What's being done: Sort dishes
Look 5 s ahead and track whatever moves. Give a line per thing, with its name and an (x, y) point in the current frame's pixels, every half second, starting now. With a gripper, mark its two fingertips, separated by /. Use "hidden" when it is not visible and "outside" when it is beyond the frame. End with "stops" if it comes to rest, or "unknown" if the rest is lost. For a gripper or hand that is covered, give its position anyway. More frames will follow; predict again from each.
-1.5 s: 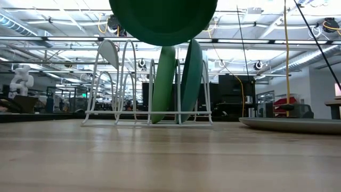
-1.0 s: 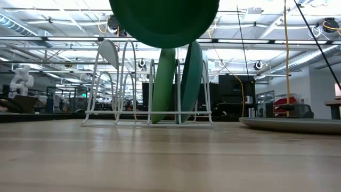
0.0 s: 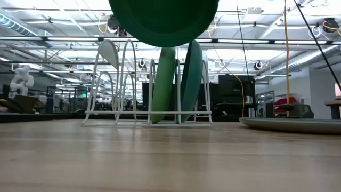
dark green plate: (164, 8) (154, 8) (144, 8) (139, 5) (132, 2) (142, 5) (138, 11) (134, 16) (126, 20) (134, 37) (138, 45)
white wire dish rack: (148, 90) (144, 90) (140, 90) (140, 90) (140, 90) (140, 90) (139, 90) (137, 90) (133, 90) (134, 90) (137, 90)
light green plate: (163, 82) (161, 82) (158, 82) (158, 82) (158, 82) (158, 82) (157, 82) (156, 82) (152, 82) (152, 82) (155, 82)
teal plate: (190, 81) (187, 81) (183, 81) (182, 81) (182, 81) (182, 81) (181, 81) (181, 81) (176, 81) (178, 81) (181, 82)
robot's left gripper: outside outside outside outside outside outside outside outside outside (150, 24)/(149, 24) (154, 32)/(151, 32)

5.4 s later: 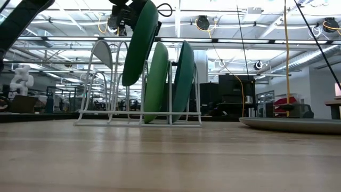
dark green plate: (140, 43) (138, 55) (134, 66) (129, 76) stops
large gray plate: (301, 125) (301, 125) (301, 125) (301, 125) (301, 125) (301, 125) (301, 125) (296, 125) (287, 120) (269, 99) (223, 45)
robot's left gripper: (156, 34)/(154, 34) (157, 35)/(152, 33) (157, 34)/(151, 31) (150, 26)/(143, 24) (146, 3)/outside outside outside outside outside outside outside
robot's right gripper: outside outside outside outside outside (248, 23)/(244, 25) (316, 96)/(304, 95) (326, 135)/(315, 129) (300, 132)/(299, 132) (302, 64)/(302, 64) outside

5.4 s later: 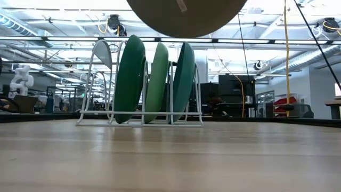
large gray plate: (187, 3) (185, 2) (182, 3) (180, 6) (174, 10) (172, 6) hidden (137, 1) (133, 2) (130, 3) (122, 5)
robot's right gripper: outside outside outside outside outside outside outside (256, 18)/(254, 15) (249, 6)/(249, 1) outside outside

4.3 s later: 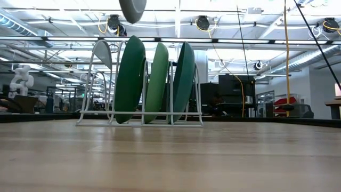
dark green plate: (130, 79) (130, 79) (130, 79) (130, 79) (130, 79) (131, 79) (132, 79) (135, 79) (140, 79) (143, 79) (145, 78)
large gray plate: (133, 2) (125, 4) (119, 14) (115, 34) (110, 54) (108, 69) (108, 74) (109, 78) (114, 77) (119, 64) (123, 52)
white wire dish rack: (140, 90) (140, 90) (140, 90) (140, 90) (140, 90) (140, 90) (142, 90) (145, 89) (151, 89) (154, 89) (156, 89)
light green plate: (157, 82) (157, 82) (157, 82) (157, 82) (157, 82) (157, 82) (158, 82) (160, 82) (163, 83) (165, 83) (167, 83)
teal plate: (183, 83) (183, 83) (183, 83) (183, 83) (183, 83) (183, 83) (183, 83) (185, 83) (187, 83) (189, 83) (191, 83)
robot's left gripper: outside outside outside (112, 8)/(112, 8) (114, 29)/(114, 29) (117, 48)/(117, 48) (117, 52)/(118, 52) (113, 59)/(123, 56) (122, 46)/(131, 42) (132, 25)/(141, 21) outside

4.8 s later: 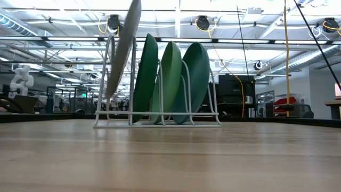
dark green plate: (145, 78) (145, 78) (145, 78) (145, 78) (145, 78) (144, 78) (140, 78) stops
large gray plate: (124, 48) (121, 58) (119, 67) (117, 75) (117, 75) (115, 74) (110, 73) (106, 73) stops
white wire dish rack: (156, 89) (156, 89) (156, 89) (156, 89) (156, 89) (155, 88) (151, 88) stops
robot's right gripper: outside (241, 2)/(244, 1) (234, 66)/(238, 62) (229, 79)/(233, 81) (215, 86)/(219, 88) (209, 87)/(212, 90) (208, 85)/(209, 89) (212, 81)/(210, 86) (210, 81)/(210, 86) (221, 72)/(221, 75) (249, 40)/(248, 44)

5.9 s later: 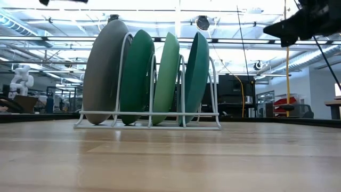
robot's left gripper: outside (99, 17)/(99, 17) (89, 41)/(89, 41) (87, 46)/(87, 46) (87, 50)/(87, 50) stops
robot's right gripper: (264, 29)/(263, 30) (268, 39)/(268, 39) (268, 42)/(268, 42) (269, 45)/(269, 45) stops

